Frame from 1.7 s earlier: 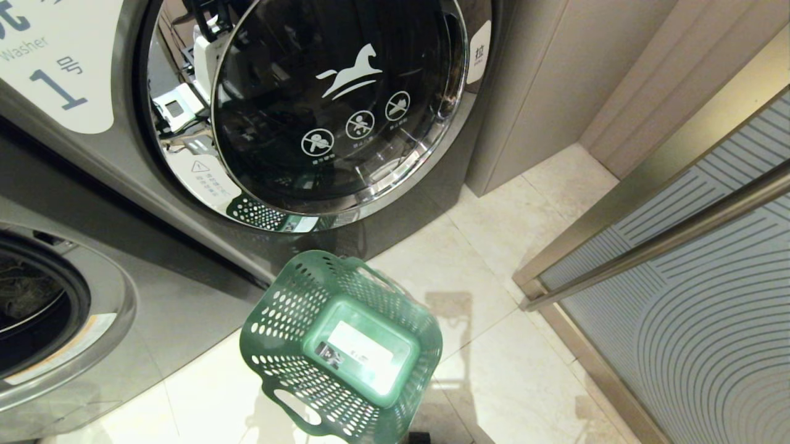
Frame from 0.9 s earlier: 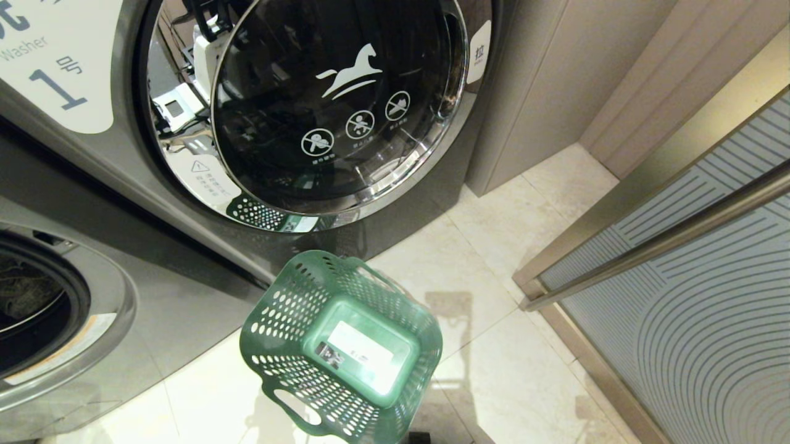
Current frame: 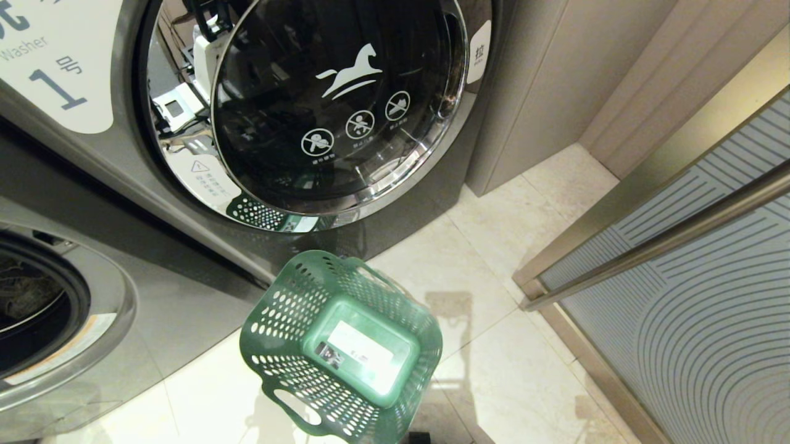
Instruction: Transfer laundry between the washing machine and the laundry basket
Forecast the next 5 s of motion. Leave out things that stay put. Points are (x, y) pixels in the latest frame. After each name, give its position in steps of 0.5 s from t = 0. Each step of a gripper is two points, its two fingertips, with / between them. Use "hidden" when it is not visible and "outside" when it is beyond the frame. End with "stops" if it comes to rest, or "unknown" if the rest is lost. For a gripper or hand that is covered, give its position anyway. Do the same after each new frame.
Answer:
robot's left gripper: outside outside outside outside outside outside outside outside outside (22, 365)/(24, 366) (227, 319)/(228, 320)

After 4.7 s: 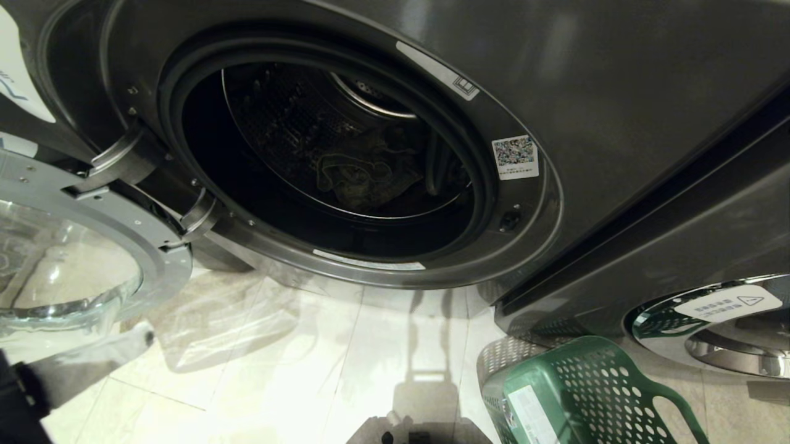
robot's left gripper: (148, 332)/(150, 333) (258, 319)/(259, 320) (295, 292)/(296, 292) (344, 236)/(346, 236) (343, 198)/(345, 197) (343, 181)/(344, 181) (337, 168)/(338, 167) (341, 167)/(358, 167) (353, 168)/(385, 173) (374, 194)/(409, 204) (368, 192)/(405, 201)

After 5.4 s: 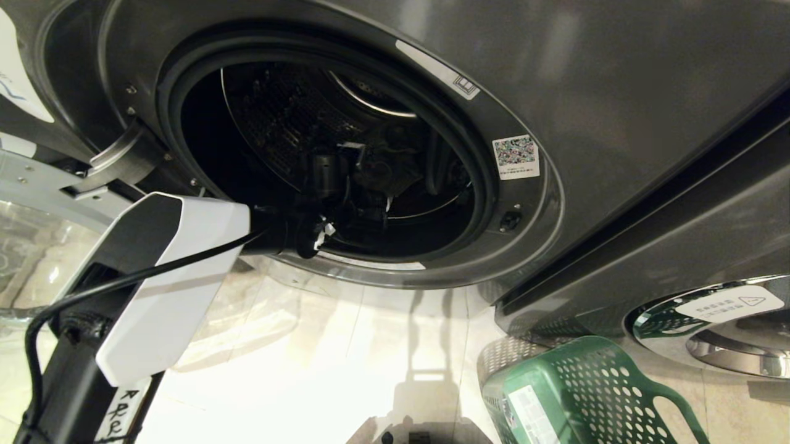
robot's left gripper: (357, 187)/(395, 195) (340, 184)/(377, 192) (342, 194)/(378, 202) (346, 198)/(382, 207) (346, 197)/(381, 208) (334, 198)/(369, 208) (309, 176)/(346, 184) (299, 161)/(338, 168) (304, 151)/(343, 161) (327, 160)/(363, 175) (319, 161)/(351, 184)

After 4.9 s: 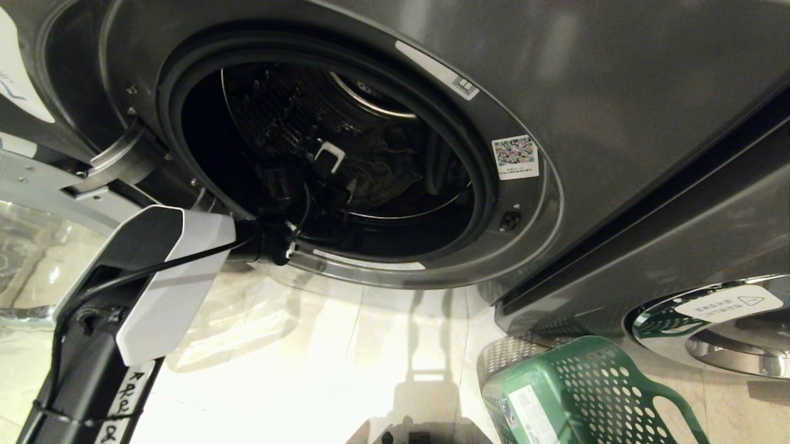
robot's left gripper: (321, 160)/(354, 181) (316, 164)/(346, 190) (304, 165)/(335, 190) (292, 161)/(325, 185) (285, 156)/(319, 178) (280, 149)/(316, 171) (279, 144)/(315, 166) (279, 146)/(317, 166) (288, 152)/(326, 171) (315, 165)/(353, 181) (340, 183)/(382, 202)

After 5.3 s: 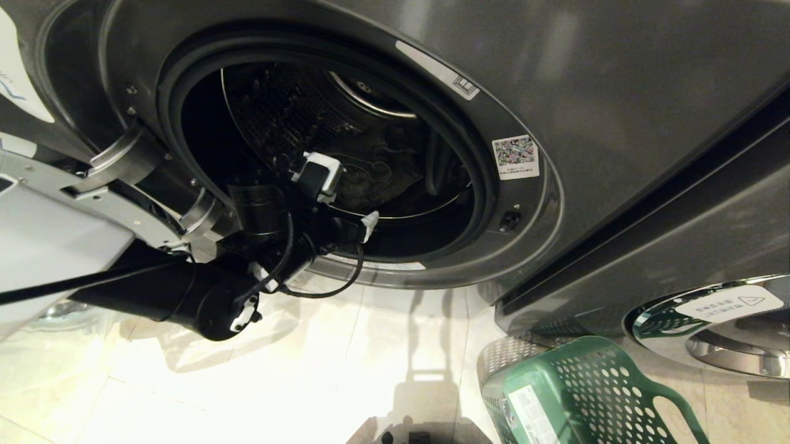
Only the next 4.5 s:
robot's left gripper: (333, 194)/(377, 214) (325, 203)/(371, 224) (325, 209)/(370, 230) (329, 197)/(371, 216) (328, 179)/(367, 201) (316, 176)/(351, 201) (314, 176)/(348, 199) (304, 171)/(339, 194) (290, 171)/(326, 193) (286, 169)/(322, 190)

